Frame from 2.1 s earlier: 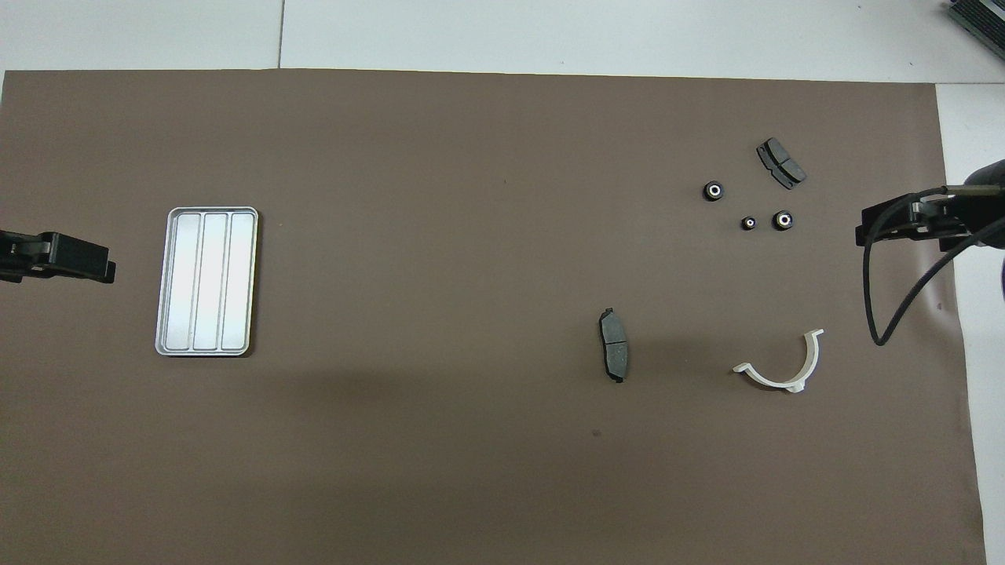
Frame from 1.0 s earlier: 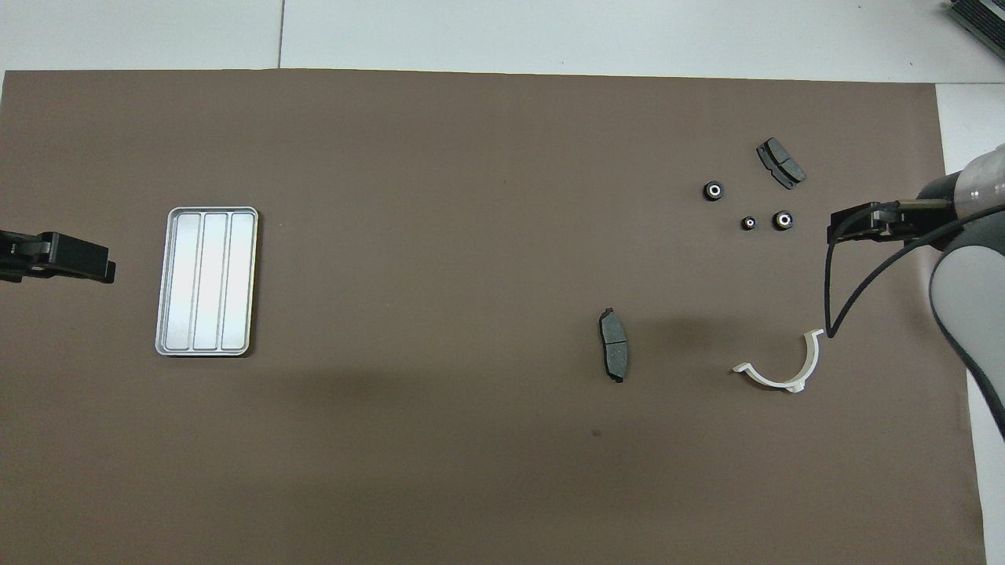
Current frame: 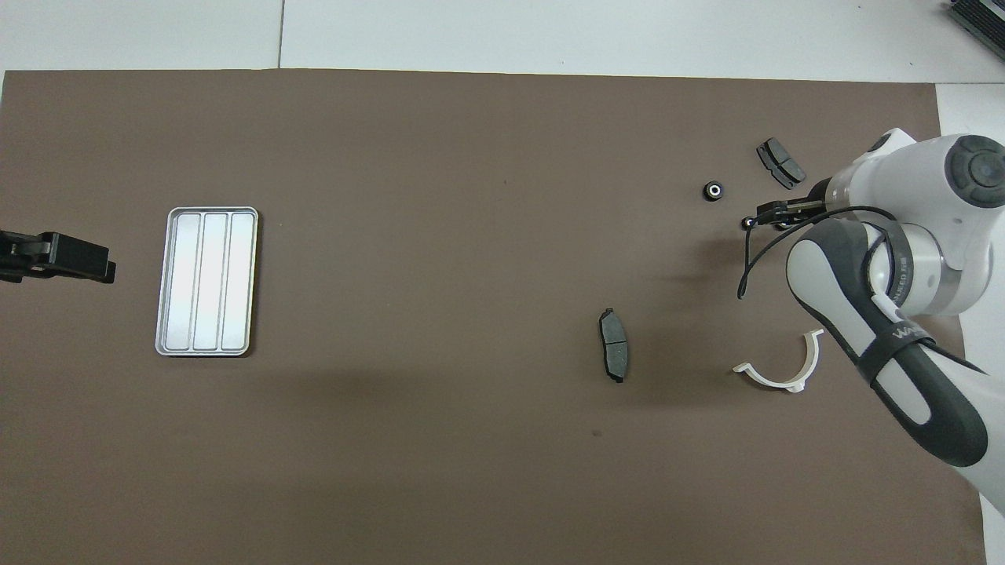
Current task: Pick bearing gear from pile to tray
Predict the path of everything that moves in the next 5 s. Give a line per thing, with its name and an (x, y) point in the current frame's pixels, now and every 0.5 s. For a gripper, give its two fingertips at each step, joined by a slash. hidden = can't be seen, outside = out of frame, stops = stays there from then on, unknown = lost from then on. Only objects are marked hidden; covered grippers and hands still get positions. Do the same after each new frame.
robot's right gripper: (808, 215)/(762, 218) (786, 218)/(751, 222) (773, 209)/(740, 215) (771, 214)/(743, 218) (765, 218)/(738, 221) (762, 222)/(739, 225) (759, 223)/(742, 225) (757, 223)/(744, 224) (758, 215)/(744, 217) (705, 183)/(691, 185) (586, 194)/(572, 198)

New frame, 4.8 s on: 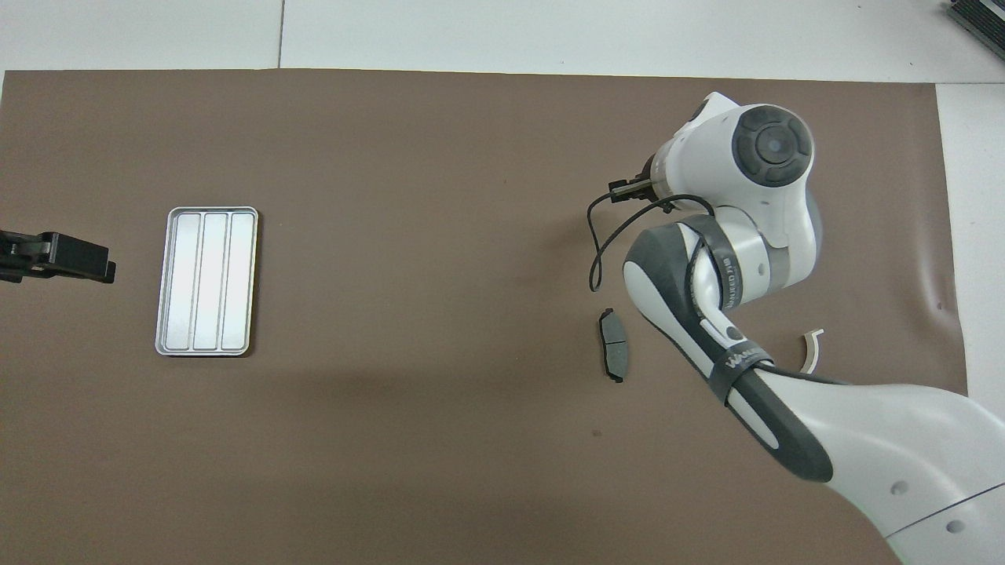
robot's left gripper: (103, 271)/(16, 271) (104, 271)/(16, 271) (133, 247)/(51, 246) (247, 216)/(179, 221) (369, 217)/(311, 236) (439, 252)/(408, 267) (443, 274)/(422, 283) (439, 278)/(431, 282) (379, 250)/(370, 254) (210, 218)/(199, 220) (198, 230)/(190, 231)
robot's right gripper: (625, 192)/(611, 195) (514, 218)/(500, 224) (453, 262)/(440, 268) (457, 259)/(414, 276) (597, 172)/(551, 178) (724, 154)/(679, 152) (749, 177)/(707, 173) (732, 185)/(696, 183) (719, 191)/(697, 189) (712, 191)/(693, 190) (624, 192)/(605, 193)

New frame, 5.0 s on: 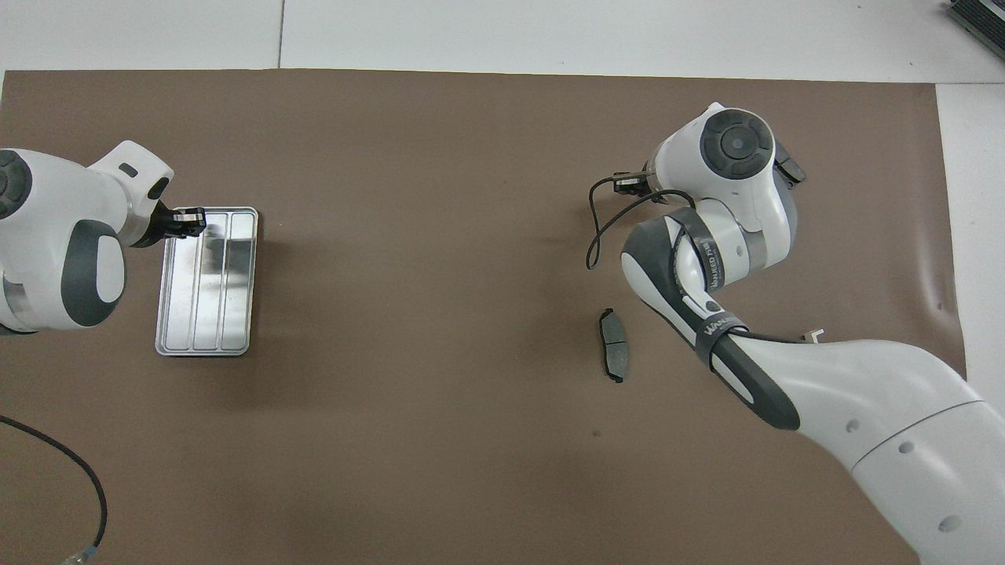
robot's left gripper: (201, 230)/(193, 232) (212, 232)/(175, 237) (229, 210)/(168, 222) (305, 210)/(244, 225) (329, 218)/(270, 234) (345, 216)/(287, 235) (430, 250)/(379, 274) (456, 284)/(425, 300) (450, 285)/(425, 298) (425, 268)/(407, 277) (257, 230)/(235, 237)
robot's right gripper: (614, 194)/(595, 195) (510, 214)/(489, 217) (437, 265)/(417, 270) (428, 295)/(408, 300) (447, 287)/(424, 292) (466, 278)/(441, 283) (601, 203)/(575, 206) (736, 216)/(705, 214) (780, 230)/(734, 227) (805, 227)/(763, 228) (807, 225)/(769, 225)

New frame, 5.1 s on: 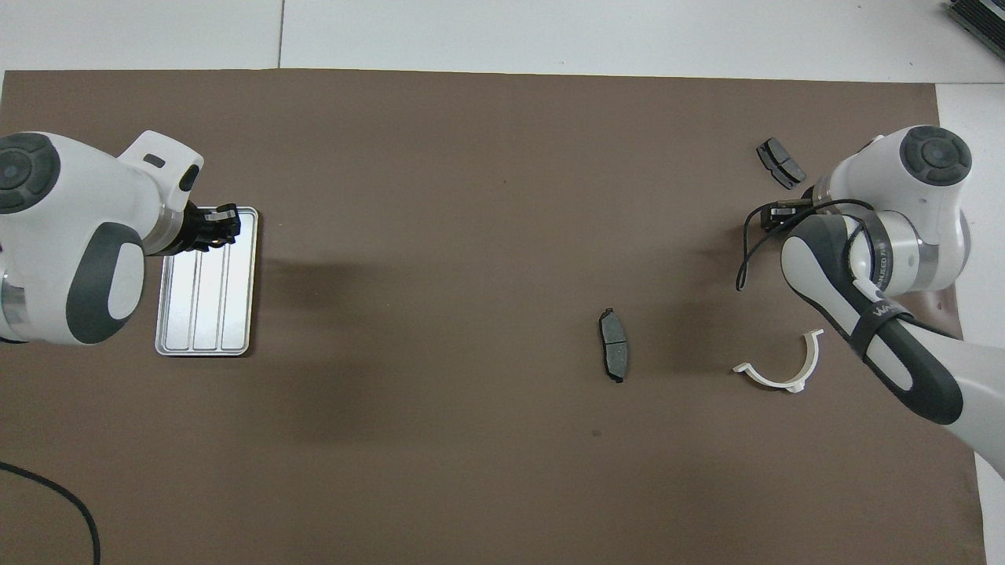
black bearing gear: hidden hidden hidden hidden (639, 176) (510, 195) hidden hidden hidden hidden hidden
robot's left gripper: (231, 233)/(209, 240) (218, 263)/(197, 268) (225, 276)/(205, 281) (235, 273)/(180, 284) (197, 230)/(132, 240) (195, 220)/(122, 222) (209, 212)/(137, 211) (262, 195)/(197, 200) (359, 200)/(301, 210) (425, 251)/(376, 267) (419, 270)/(389, 281)
robot's right gripper: (807, 226)/(770, 226) (801, 226)/(773, 226) (796, 226)/(776, 226) (759, 197)/(738, 198) (615, 185)/(595, 190) (500, 207)/(478, 213) (433, 261)/(413, 266) (433, 277)/(406, 282) (468, 248)/(438, 252) (603, 199)/(568, 202) (776, 206)/(735, 205)

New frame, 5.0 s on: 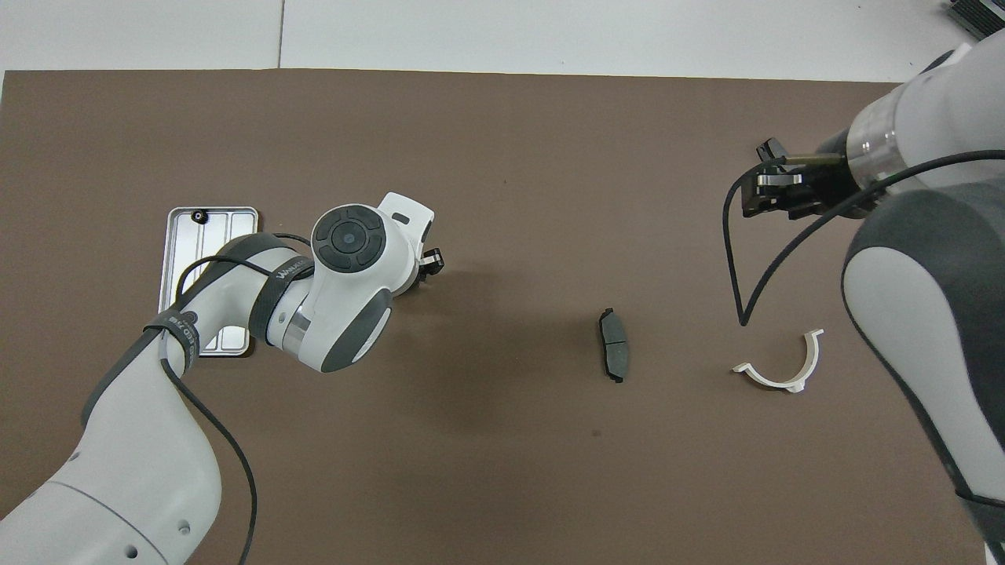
robot's left gripper: (418, 271)/(389, 281) (411, 271)/(392, 279) (303, 247)/(281, 254) (171, 260)/(149, 263) (200, 289)/(180, 292) (200, 299)/(179, 300) (203, 295)/(167, 296) (241, 282)/(183, 277) (240, 283)/(175, 277) (151, 245)/(72, 245) (142, 254)/(60, 252)
robot's right gripper: (786, 209)/(745, 208) (829, 243)/(784, 239) (856, 245)/(811, 239) (934, 256)/(889, 248) (970, 261)/(922, 252) (998, 259)/(916, 247) (930, 266)/(849, 258) (908, 295)/(825, 291) (936, 311)/(846, 310) (936, 286)/(847, 286) (918, 281)/(832, 280)

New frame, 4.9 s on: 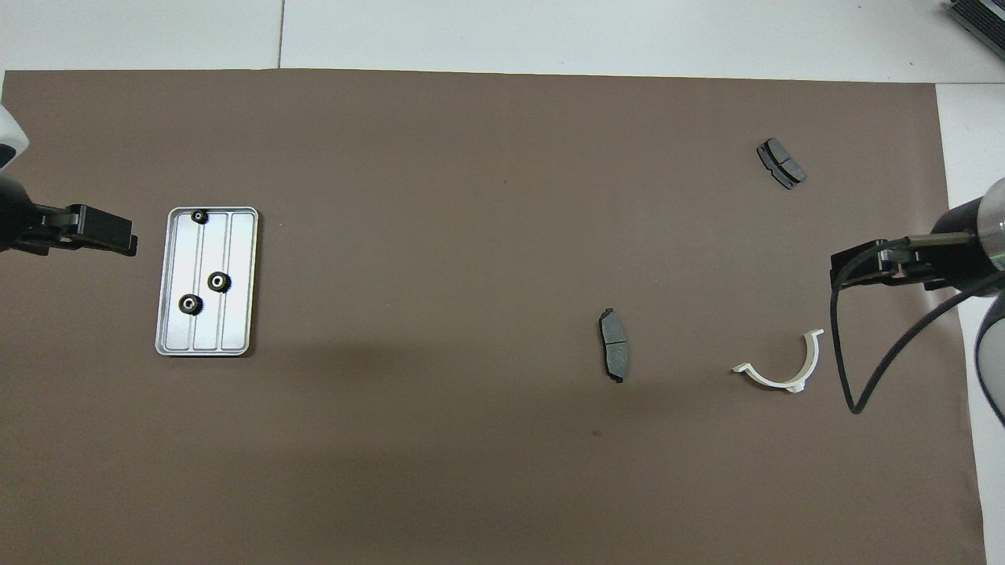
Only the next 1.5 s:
robot's left gripper: (134, 249)/(51, 248) (144, 255)/(62, 253) (114, 260)/(27, 254) (116, 257)/(30, 251)

